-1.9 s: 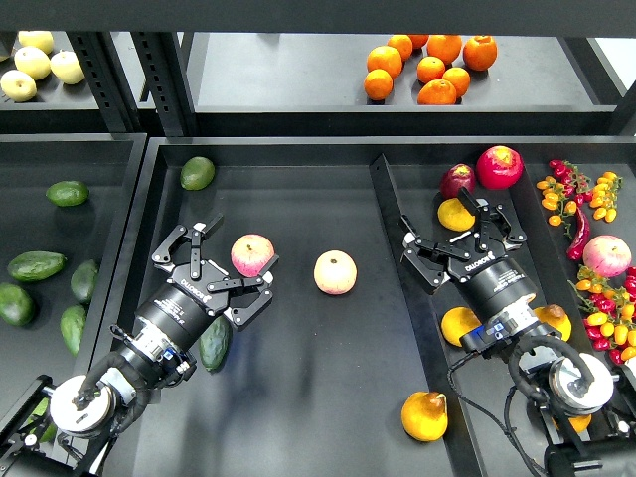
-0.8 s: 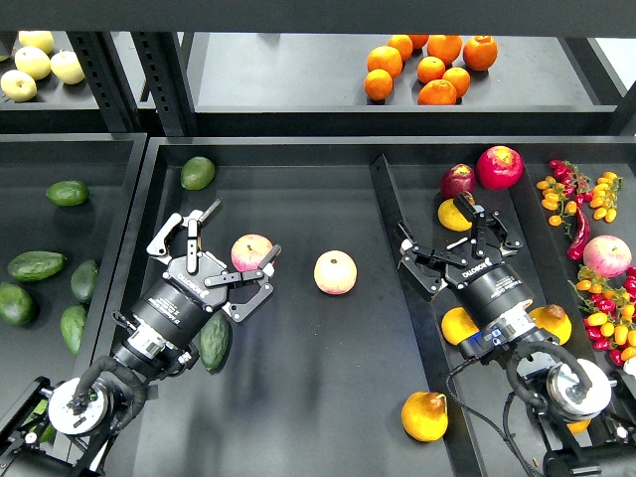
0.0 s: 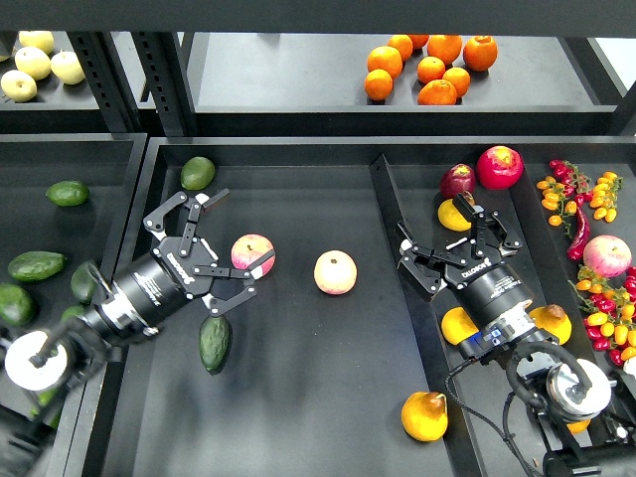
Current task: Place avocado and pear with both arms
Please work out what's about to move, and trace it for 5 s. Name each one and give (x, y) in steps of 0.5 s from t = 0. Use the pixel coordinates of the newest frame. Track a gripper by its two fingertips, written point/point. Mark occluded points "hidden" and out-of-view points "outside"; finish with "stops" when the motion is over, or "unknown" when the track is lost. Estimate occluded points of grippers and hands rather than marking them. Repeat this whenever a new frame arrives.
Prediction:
dark green avocado: (214, 342) (214, 342) (214, 342) (214, 342) (214, 342) (214, 342) (214, 342) (214, 342) (214, 342) (214, 342) (217, 322)
robot's left gripper: (238, 204)/(277, 259) (235, 201)/(233, 265) (230, 236)/(188, 274) (198, 256)/(145, 272) (207, 278)/(153, 284) (219, 305)/(167, 310) (215, 312)/(164, 319) (221, 318)/(171, 323) (217, 323)/(167, 328) (216, 328)/(166, 333) (204, 336)/(177, 339)
robot's right gripper: (456, 209)/(404, 231) (467, 203)/(415, 223) (479, 190)/(426, 208) (477, 170)/(424, 189) (477, 169)/(424, 188) (478, 169)/(424, 188) (483, 167)/(428, 186) (485, 168)/(431, 186) stops

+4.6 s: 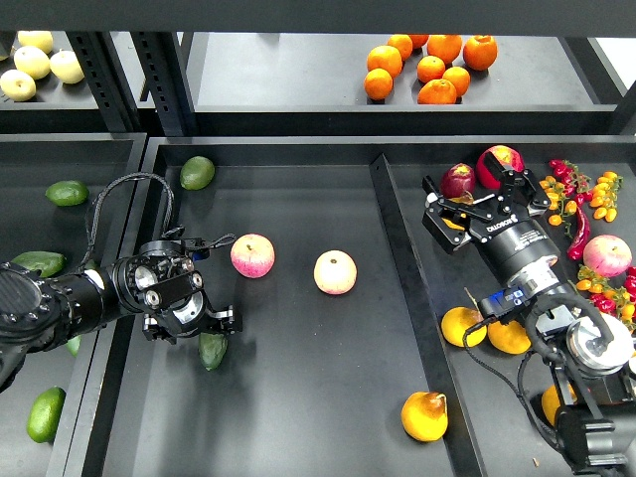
dark green avocado: (214, 342) (218, 316) (223, 291) (218, 264) (121, 225) (45, 251) (27, 285) (22, 329) (22, 340) stops
robot's left gripper: (215, 329)/(165, 335) (196, 339)/(183, 341) (215, 321)/(213, 322) (212, 260)/(209, 261) (125, 221)/(121, 223) (37, 236)/(33, 239) (13, 285)/(8, 289) (11, 323)/(3, 330) (12, 339)/(1, 351) (15, 334)/outside (11, 328)/outside
robot's right gripper: (486, 169)/(432, 187) (490, 168)/(435, 185) (491, 167)/(436, 185) (491, 170)/(436, 188) (492, 178)/(437, 195) (490, 178)/(436, 196) stops

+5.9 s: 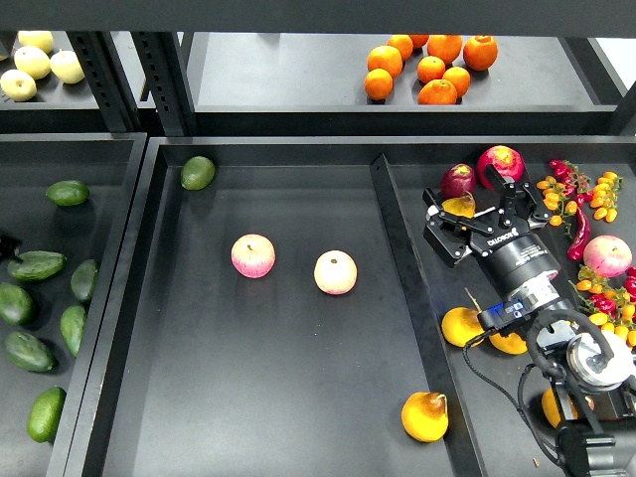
robot's left gripper: (14, 232)/outside (162, 151)/(161, 204) (219, 140)/(248, 191) (246, 166)/(285, 214) (222, 194)/(265, 239) (200, 209)/(247, 252) (179, 200)/(230, 240) (181, 202)/(232, 243) (182, 202)/(233, 243) (176, 200)/(228, 240) (173, 197)/(225, 237)
robot's right gripper: (486, 181)/(432, 200) (486, 193)/(432, 211) (479, 197)/(426, 219) (472, 225)/(427, 269) (474, 249)/(441, 303) (459, 247)/(446, 309) (445, 260)/(453, 319) (448, 316)/(482, 359) (432, 356)/(472, 393) (424, 367)/(464, 401) (422, 373)/(451, 399)

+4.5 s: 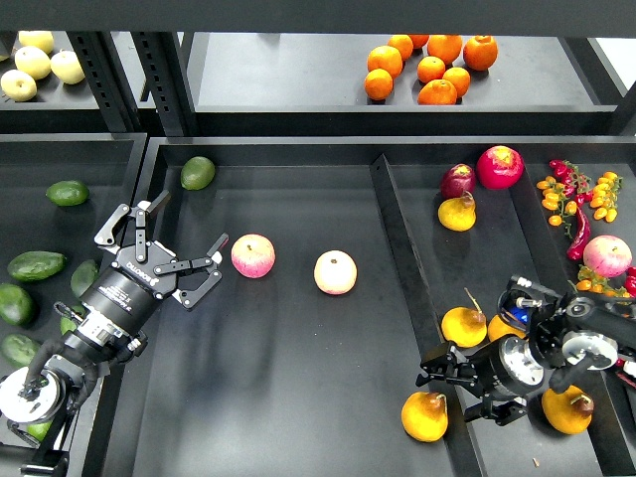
yellow pear: (424, 416) (424, 416) (423, 416) (407, 376) (467, 360) (508, 394) (505, 404) (498, 401) (494, 399) stops
robot's right gripper: (424, 367)/(464, 401) (422, 373)/(450, 399) (428, 386)/(435, 394) (420, 321)/(425, 330) (504, 319)/(509, 329) (528, 373)/(534, 384) (517, 374)/(524, 389) (510, 367)/(522, 392) (510, 344)/(534, 394) (535, 294)/(557, 346) (523, 219)/(523, 277)

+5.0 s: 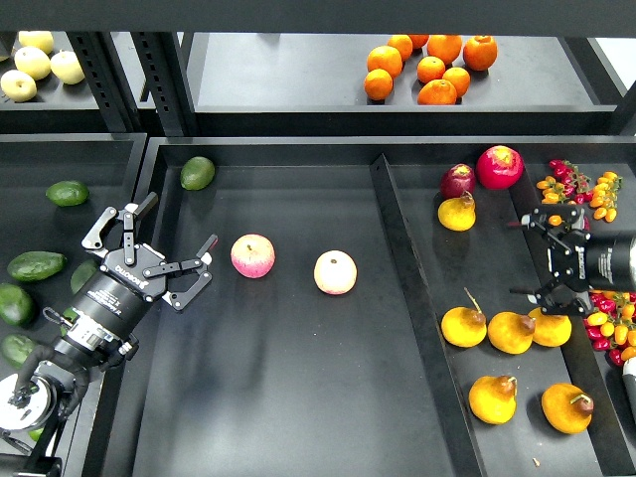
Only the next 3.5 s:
robot's left gripper: (169, 204)/(221, 244) (169, 206)/(222, 246) (168, 207)/(221, 247) (171, 210)/(223, 250) (181, 213)/(232, 254) (195, 216)/(244, 258) (209, 195)/(258, 240) (206, 186)/(256, 230)
robot's right gripper: (523, 220)/(523, 277) (515, 188)/(492, 245) (476, 193)/(435, 237) (447, 209)/(397, 236) (462, 213)/(412, 234) (427, 211)/(377, 237) (425, 174)/(374, 202) (429, 171)/(377, 198)

